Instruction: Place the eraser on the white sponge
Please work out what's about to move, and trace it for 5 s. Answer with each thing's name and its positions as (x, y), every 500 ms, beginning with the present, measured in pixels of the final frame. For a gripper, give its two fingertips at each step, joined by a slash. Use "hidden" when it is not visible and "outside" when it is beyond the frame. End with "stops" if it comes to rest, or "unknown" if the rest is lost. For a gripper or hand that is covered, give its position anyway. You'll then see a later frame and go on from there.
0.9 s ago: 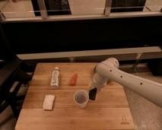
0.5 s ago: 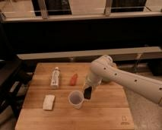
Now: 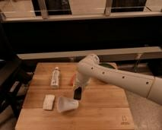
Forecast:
black eraser: (78, 93) (71, 95) (65, 97) (60, 99) (57, 101) (54, 102) (53, 104) (52, 103) (52, 102) (52, 102) (53, 102)
translucent plastic cup: (67, 104) (65, 109) (65, 114) (68, 120) (72, 125) hidden hidden hidden hidden hidden hidden
robot's right gripper: (78, 92)/(77, 92) (71, 93)/(70, 93) (66, 95)/(64, 95) (61, 97)/(60, 97) (57, 99)/(55, 99) (54, 101)/(53, 101) (53, 101)/(52, 101) (52, 101)/(51, 101) (54, 100)/(48, 101) (57, 98)/(45, 101) (59, 97)/(44, 100)

